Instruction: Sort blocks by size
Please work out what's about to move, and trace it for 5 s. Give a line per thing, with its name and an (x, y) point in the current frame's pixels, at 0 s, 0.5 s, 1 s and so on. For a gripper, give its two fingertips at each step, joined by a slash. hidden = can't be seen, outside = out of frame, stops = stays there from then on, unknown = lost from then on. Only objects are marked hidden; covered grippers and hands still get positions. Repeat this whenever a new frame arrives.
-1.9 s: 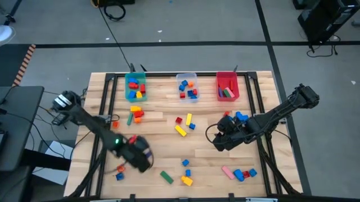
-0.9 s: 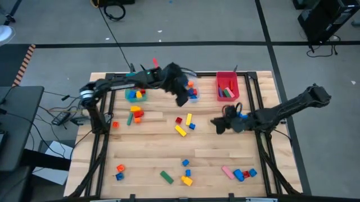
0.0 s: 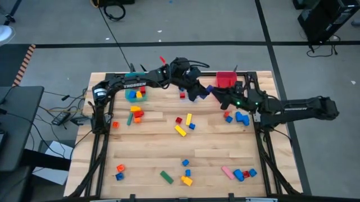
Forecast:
purple bar block: (206, 92) (208, 89) (216, 81) (223, 74) (227, 90) (231, 90) hidden (231, 90) stops
robot's left gripper: (208, 92)/(209, 93) (208, 92)/(209, 94) (207, 86)/(209, 91) (200, 72)/(203, 77) (195, 69)/(199, 73) (184, 66)/(188, 71) (161, 84)/(166, 89) (139, 121)/(145, 126) (124, 141)/(130, 146) (122, 159)/(127, 165) (120, 164)/(125, 170)
robot's right gripper: (210, 89)/(212, 87) (205, 88)/(206, 87) (207, 83)/(208, 82) (221, 72)/(223, 72) (224, 83)/(226, 83) (223, 84)/(230, 84) (216, 94)/(222, 93) (210, 121)/(216, 117) (205, 132)/(211, 129) (203, 133)/(208, 129) (201, 135)/(207, 131)

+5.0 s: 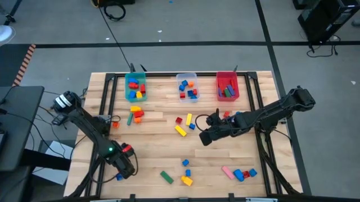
robot's left gripper: (120, 164)/(125, 170) (118, 167)/(123, 173) (128, 162)/(132, 166) (154, 124)/(156, 127) (176, 90)/(177, 93) (185, 86)/(187, 89) (185, 83)/(187, 87) (186, 81)/(190, 88) (188, 88)/(192, 96) (174, 104)/(180, 111) (172, 120)/(178, 127)
robot's right gripper: (201, 135)/(207, 131) (202, 135)/(207, 131) (202, 136)/(207, 132) (203, 136)/(208, 132) (201, 126)/(207, 123) (201, 120)/(207, 119) (201, 119)/(207, 118) (201, 118)/(207, 117) (217, 116)/(223, 113) (229, 115)/(235, 112) (225, 116)/(232, 111)

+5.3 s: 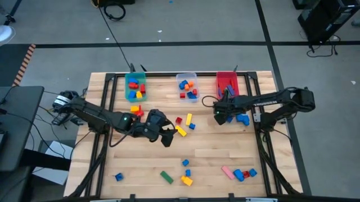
robot's left gripper: (172, 122)/(178, 130) (172, 122)/(177, 130) (171, 121)/(177, 129) (171, 121)/(176, 130) (170, 119)/(174, 130) (153, 113)/(157, 122) (139, 101)/(143, 109) (139, 100)/(144, 108) (146, 105)/(149, 114) (144, 112)/(150, 120) (133, 106)/(142, 109)
robot's right gripper: (223, 115)/(231, 110) (223, 117)/(229, 113) (223, 117)/(228, 115) (211, 116)/(216, 113) (190, 95)/(194, 92) (184, 90)/(188, 87) (184, 93)/(190, 90) (183, 95)/(190, 91) (194, 100)/(199, 94) (213, 115)/(219, 109) (212, 120)/(218, 115)

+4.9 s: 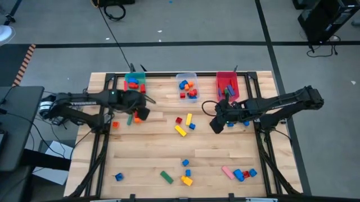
yellow studded block: hidden (136, 109) (136, 109) (136, 110) (139, 114) (142, 118) (141, 118) (142, 118) (143, 119) (149, 109) (143, 85)
red studded block: (138, 114) (138, 114) (138, 114) (139, 115) (140, 119) (141, 123) hidden hidden (134, 127) stops
orange cube: (138, 120) (138, 120) (138, 120) (138, 120) (137, 124) (137, 128) (137, 129) stops
robot's left gripper: (135, 108)/(143, 112) (129, 105)/(139, 106) (130, 107)/(139, 108) (131, 106)/(140, 107) (133, 111)/(143, 113) (139, 113)/(148, 117) (145, 111)/(145, 120) (141, 114)/(141, 123) (141, 117)/(141, 123) (152, 113)/(153, 116) (142, 88)/(145, 90)
robot's right gripper: (213, 120)/(218, 115) (212, 120)/(217, 115) (212, 120)/(217, 115) (212, 122)/(217, 116) (212, 122)/(217, 116) (212, 122)/(217, 116) (207, 122)/(212, 116) (207, 121)/(212, 116) (206, 121)/(211, 116) stops

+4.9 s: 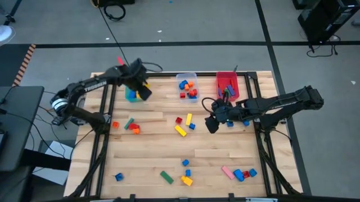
yellow studded block: (144, 85) (139, 82) (139, 82) (136, 89) stops
robot's left gripper: (144, 89)/(147, 92) (137, 89)/(141, 91) (136, 87)/(140, 89) (134, 82)/(141, 86) (144, 81)/(151, 86) (158, 103)/(164, 110) (160, 120)/(164, 130) (158, 136)/(159, 148) (156, 142)/(157, 153) (160, 145)/(161, 156) (163, 138)/(162, 149)
robot's right gripper: (205, 120)/(210, 115) (204, 115)/(210, 111) (204, 110)/(210, 107) (204, 109)/(210, 106) (204, 110)/(210, 106) (223, 126)/(230, 121) (227, 151)/(234, 147) (222, 172)/(229, 168) (224, 175)/(230, 171) (224, 173)/(227, 171) (219, 159)/(223, 157)

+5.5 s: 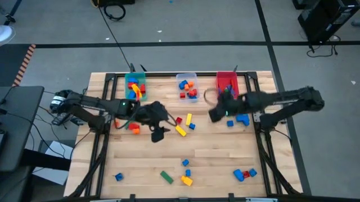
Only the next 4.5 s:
blue cube: (192, 126) (192, 126) (192, 126) (192, 126) (192, 126) (192, 126) hidden (191, 125) (187, 105) (182, 86)
robot's left gripper: (169, 120)/(170, 131) (171, 112)/(173, 122) (169, 115)/(171, 124) (163, 114)/(165, 124) (157, 118)/(158, 127) (156, 121)/(158, 131) (156, 123)/(157, 132) (157, 123)/(157, 132) (160, 121)/(160, 131) (160, 121)/(161, 130)
robot's right gripper: (215, 112)/(218, 111) (222, 84)/(225, 82) (222, 87)/(226, 85) (220, 86)/(227, 83) (202, 110)/(207, 105) (193, 125)/(197, 118) (192, 131)/(195, 125) (192, 129)/(193, 126) (184, 106)/(185, 103) (185, 89)/(187, 87)

